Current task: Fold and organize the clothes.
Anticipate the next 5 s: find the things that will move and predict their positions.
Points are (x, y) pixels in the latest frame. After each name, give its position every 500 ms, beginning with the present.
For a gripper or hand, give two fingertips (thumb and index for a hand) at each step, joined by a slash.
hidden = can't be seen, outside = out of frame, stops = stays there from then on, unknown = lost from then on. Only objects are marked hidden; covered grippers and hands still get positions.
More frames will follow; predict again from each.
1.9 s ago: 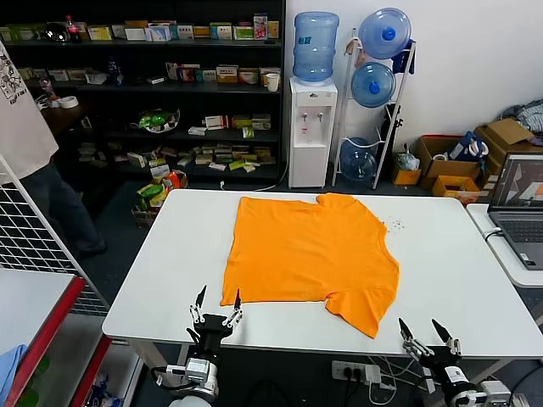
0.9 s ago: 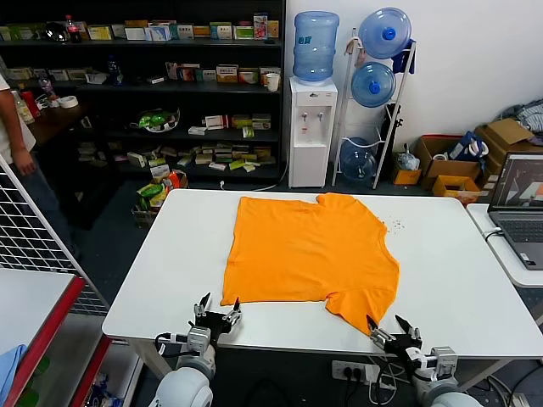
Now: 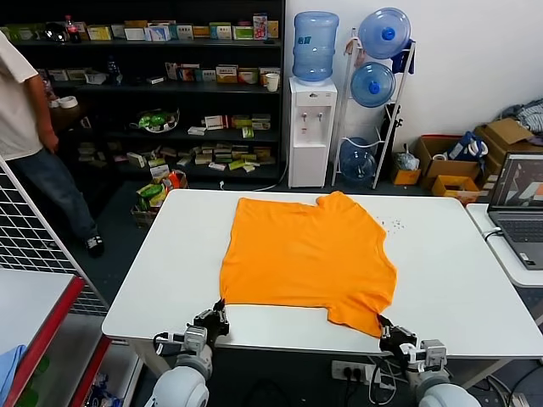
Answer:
orange T-shirt: (311, 259) (311, 269) (313, 262) (312, 255) (312, 252) (312, 252) (312, 252) (313, 253) (315, 259) (315, 276) (316, 291)
hand of person in white shirt: (59, 144)/(54, 153) (48, 125)/(43, 132) (44, 130)/(41, 137) (40, 137)/(37, 143) (37, 143)/(34, 149) (38, 144)/(35, 150) (45, 139)/(42, 145) (51, 133)/(48, 140) (54, 131)/(51, 137) (50, 135)/(48, 142) (45, 139)/(42, 145)
robot's left gripper: (222, 300)/(224, 300) (213, 297)/(215, 298) (217, 279)/(219, 279) (227, 261)/(229, 261) (230, 263)/(237, 265) (214, 267)/(239, 273) (209, 277)/(238, 282) (219, 278)/(235, 281) (225, 282)/(226, 282) (217, 301)/(218, 301) (209, 323)/(215, 324)
robot's right gripper: (381, 316)/(379, 317) (396, 324)/(393, 324) (399, 294)/(396, 294) (392, 266)/(389, 267) (393, 258)/(380, 260) (412, 267)/(382, 272) (419, 294)/(389, 299) (404, 300)/(388, 303) (407, 306)/(404, 307) (416, 320)/(413, 321) (424, 329)/(412, 331)

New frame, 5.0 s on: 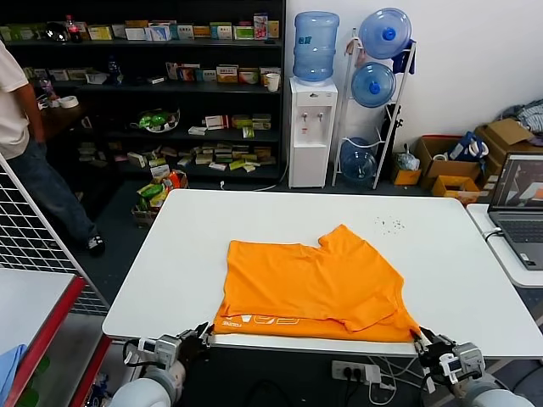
orange T-shirt: (316, 291) (316, 291) (316, 291) (316, 291) (316, 291) (314, 289) (311, 290) (311, 303) (313, 310) stops
robot's left gripper: (209, 323)/(215, 324) (202, 294)/(228, 300) (210, 246)/(238, 252) (213, 234)/(240, 238) (220, 242)/(235, 244) (228, 247)/(230, 247) (226, 240)/(227, 240) (220, 266)/(222, 266) (222, 295)/(227, 296) (214, 295)/(237, 299) (219, 303)/(235, 305)
robot's right gripper: (424, 329)/(412, 331) (431, 286)/(400, 291) (407, 251)/(378, 254) (388, 241)/(363, 243) (367, 243)/(355, 244) (358, 243)/(356, 244) (371, 242)/(369, 242) (396, 279)/(394, 280) (408, 312)/(400, 314) (416, 311)/(388, 319) (420, 312)/(386, 321)

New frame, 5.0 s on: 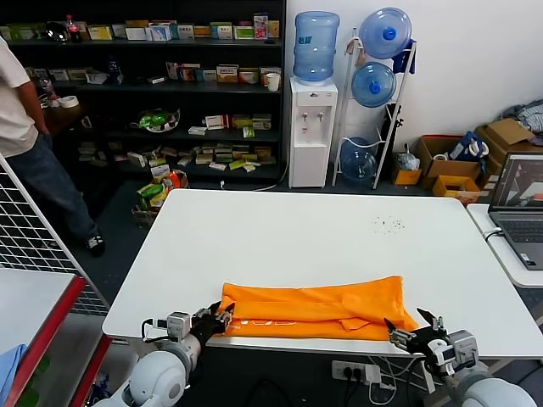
orange T-shirt: (314, 311) (295, 309) (255, 302) (227, 298) (245, 298) (256, 299) (261, 301) stops
robot's left gripper: (219, 303)/(235, 305) (226, 301)/(228, 301) (171, 287)/(173, 287) (148, 270)/(150, 270) (210, 281)/(212, 281) (265, 279)/(267, 279) (289, 290)/(303, 291) (256, 279)/(285, 283) (211, 275)/(237, 281) (209, 288)/(233, 293) (220, 294)/(233, 297)
robot's right gripper: (420, 312)/(386, 321) (421, 306)/(386, 313) (418, 298)/(383, 305) (427, 300)/(392, 306) (437, 309)/(401, 313) (437, 310)/(401, 313) (434, 306)/(400, 309) (428, 302)/(394, 306) stops

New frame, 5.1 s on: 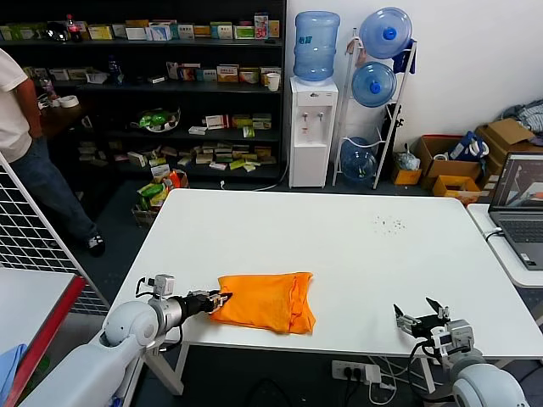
orange T-shirt: (265, 302) (249, 296) (175, 278) (118, 264) (86, 255) (142, 264) (198, 270) (252, 275) (287, 273) (296, 278) (296, 278)
hand of person in white shirt: (42, 135)/(37, 140) (39, 135)/(35, 140) (38, 137)/(33, 142) (43, 133)/(39, 139) (49, 130)/(46, 135) stops
hand of person in black shirt on the left: outside outside outside outside outside outside outside outside outside (446, 109)/(439, 109) (342, 126)/(337, 130)
hand of person in black shirt on the right: outside outside outside outside outside outside outside outside outside (484, 153)/(486, 166) (344, 139)/(350, 151)
robot's left gripper: (223, 293)/(233, 296) (213, 282)/(215, 283) (144, 268)/(147, 269) (72, 244)/(74, 246) (74, 231)/(77, 233) (152, 249)/(155, 250) (221, 271)/(223, 272) (289, 264)/(292, 264) (325, 258)/(339, 259) (259, 247)/(290, 252) (196, 251)/(228, 258)
robot's right gripper: (430, 301)/(396, 307) (424, 297)/(391, 303) (406, 291)/(375, 298) (389, 287)/(358, 295) (382, 288)/(351, 296) (392, 293)/(360, 300) (405, 290)/(372, 298) (429, 296)/(395, 303) (446, 296)/(411, 302) (446, 282)/(411, 288) (445, 282)/(408, 285)

